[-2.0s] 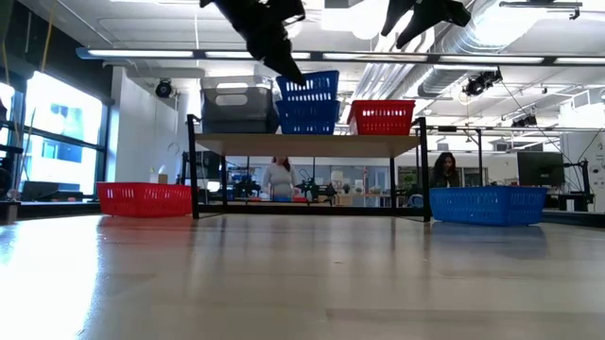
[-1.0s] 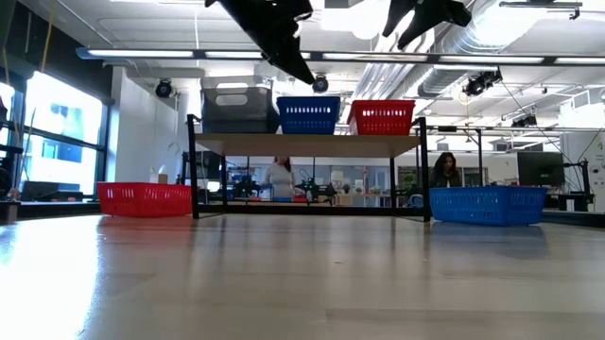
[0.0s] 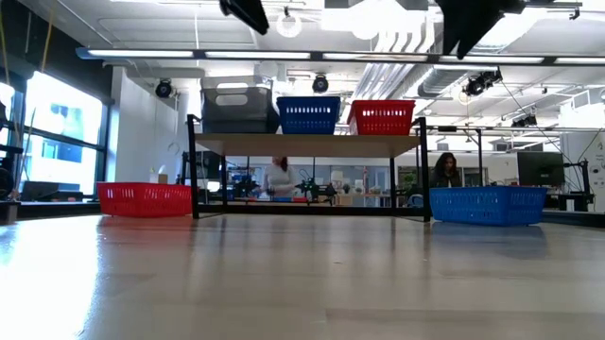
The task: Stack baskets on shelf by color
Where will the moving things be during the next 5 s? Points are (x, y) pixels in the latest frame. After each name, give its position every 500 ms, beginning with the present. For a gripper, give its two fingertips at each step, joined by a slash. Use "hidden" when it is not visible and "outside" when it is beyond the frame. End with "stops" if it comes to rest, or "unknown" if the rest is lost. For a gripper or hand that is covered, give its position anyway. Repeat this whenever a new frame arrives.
left gripper: (263, 35)/(268, 27) (216, 45)/(222, 40) (177, 49)/(185, 47) (143, 72)/(155, 74) (151, 82)/(164, 82) (183, 108)/(197, 105) (172, 125)/(185, 124) (162, 142)/(174, 143) (171, 127)/(182, 125) (176, 103)/(187, 100) (168, 77)/(178, 74)
right gripper: (445, 58)/(459, 59) (459, 53)/(475, 54) (459, 53)/(475, 54) (459, 53)/(475, 54) (457, 51)/(472, 54) (457, 51)/(472, 54) (455, 51)/(471, 54) (454, 51)/(470, 54) (452, 50)/(467, 54) stops

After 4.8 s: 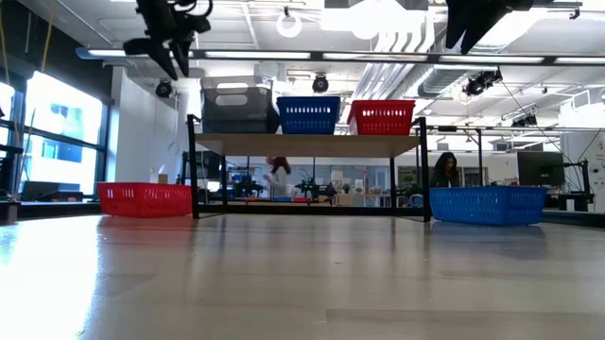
left gripper: (176, 80)/(186, 77) (156, 73)/(166, 68) (140, 109)/(152, 106) (117, 142)/(128, 142) (114, 152)/(124, 155) (118, 166)/(124, 167) (103, 164)/(110, 166) (83, 158)/(92, 161) (62, 151)/(75, 157) (79, 155)/(96, 160) (95, 160)/(116, 163)

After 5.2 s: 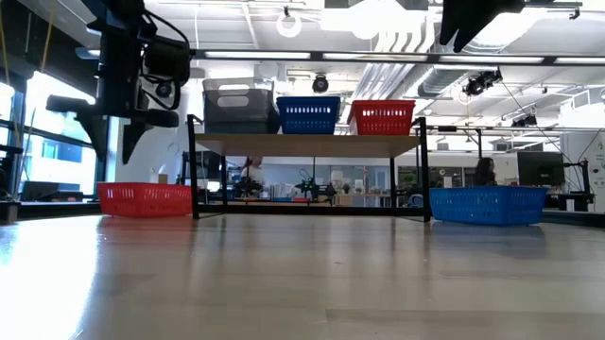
red plastic basket: (146, 199) (146, 199) (146, 199) (146, 199) (146, 199) (146, 199) (146, 199) (146, 196) (147, 193) (147, 174) (148, 156)
left gripper: (102, 161)/(125, 164) (93, 164)/(118, 167) (94, 170)/(119, 171) (102, 182)/(125, 181) (101, 191)/(122, 189) (102, 192)/(118, 190) (105, 192)/(113, 191) (106, 185)/(112, 184) (107, 177)/(112, 176) (109, 159)/(113, 158) (110, 141)/(115, 140)
right gripper: (442, 44)/(456, 53) (433, 40)/(446, 50) (427, 38)/(441, 48) stops

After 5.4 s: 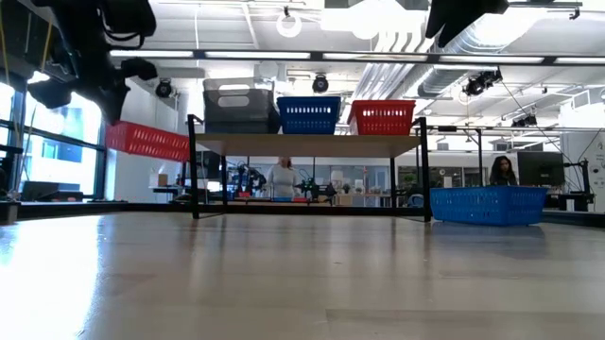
red plastic basket: (148, 142) (161, 121) (173, 93) (186, 59) (209, 36) (236, 16) (253, 4) (260, 1) (270, 8) stops
left gripper: (112, 127)/(116, 126) (124, 110)/(128, 109) (139, 86)/(143, 84) (149, 55)/(152, 53) (171, 34)/(174, 31) (197, 14)/(199, 12) (211, 5)/(214, 2) outside outside outside outside
right gripper: (427, 38)/(441, 48) (423, 37)/(437, 46) (423, 37)/(437, 46) (423, 37)/(437, 46) (406, 23)/(418, 35) (391, 10)/(405, 25) outside outside outside (302, 0)/(304, 4) (295, 3)/(298, 13)

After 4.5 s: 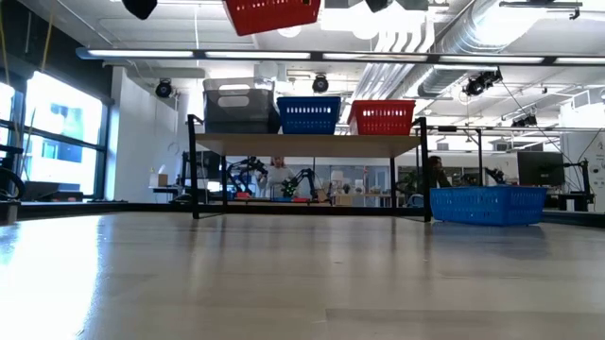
red plastic basket: (271, 9) (272, 8) (267, 8) (262, 9) (266, 11) (301, 18) (344, 29) (375, 49) (383, 65) (381, 74) (383, 84)
left gripper: outside outside outside (234, 3)/(236, 0) (238, 4)/(243, 0) (241, 4)/(253, 0) (244, 15)/(261, 5) (246, 31)/(265, 21) (245, 43)/(263, 40) (245, 49)/(262, 49) (247, 49)/(263, 50)
right gripper: (302, 0)/(304, 4) (295, 3)/(298, 13) (295, 7)/(298, 15) (295, 12)/(298, 17) (299, 9)/(302, 13) (323, 9)/(326, 12) (356, 24)/(359, 26) (385, 47)/(388, 49) (394, 60)/(398, 62) (393, 65)/(397, 66) (395, 75)/(399, 76)

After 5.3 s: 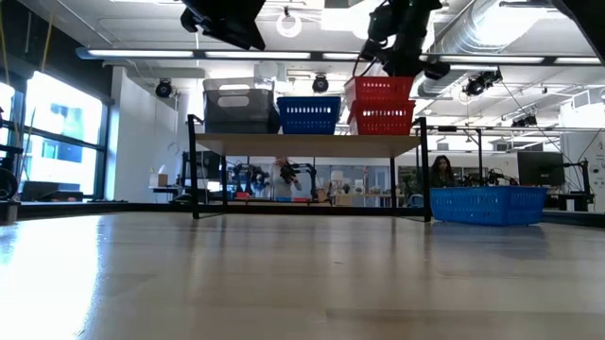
red plastic basket: (380, 94) (382, 101) (382, 104) (383, 113) stops
left gripper: (249, 50)/(265, 50) (249, 50)/(265, 50) (249, 50)/(265, 50) (248, 49)/(264, 50) (241, 46)/(254, 43) (212, 42)/(216, 19) outside outside outside outside outside
right gripper: (394, 86)/(398, 87) (397, 91)/(400, 92) (394, 93)/(400, 94) (390, 93)/(401, 94) (381, 75)/(391, 79) (369, 47)/(378, 54) (359, 8)/(365, 16) outside outside outside outside

